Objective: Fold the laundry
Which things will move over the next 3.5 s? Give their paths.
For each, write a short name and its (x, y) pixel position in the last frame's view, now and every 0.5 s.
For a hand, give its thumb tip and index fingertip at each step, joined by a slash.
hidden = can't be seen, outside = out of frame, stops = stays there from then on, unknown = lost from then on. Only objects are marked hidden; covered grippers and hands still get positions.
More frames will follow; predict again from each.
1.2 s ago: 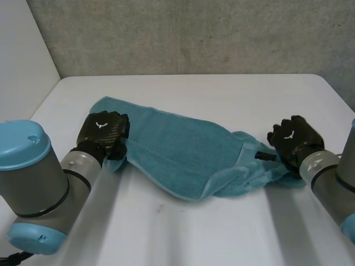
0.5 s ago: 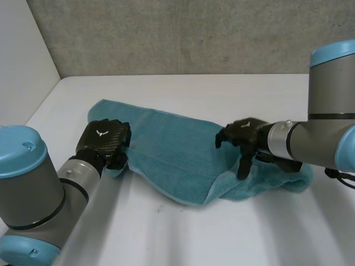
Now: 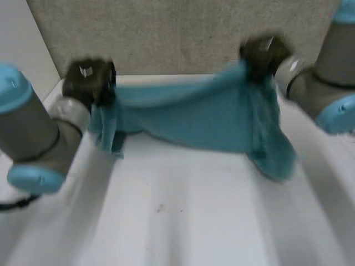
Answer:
teal towel: (197, 118) (173, 79) (190, 135) (209, 116) (217, 112) (218, 110) (217, 118) (198, 148)
left robot hand: (110, 101)/(113, 84) (96, 78)/(100, 59) (118, 176)/(126, 147) (130, 191)/(130, 136) (147, 185)/(141, 132) (168, 177)/(159, 125) (133, 159)/(119, 122) (95, 151)/(89, 133)
right robot hand: (252, 76)/(243, 59) (268, 60)/(262, 42) (253, 112)/(245, 92) (250, 55)/(246, 32) (251, 37)/(248, 12) (252, 37)/(249, 12) (270, 55)/(267, 34) (267, 120)/(259, 104)

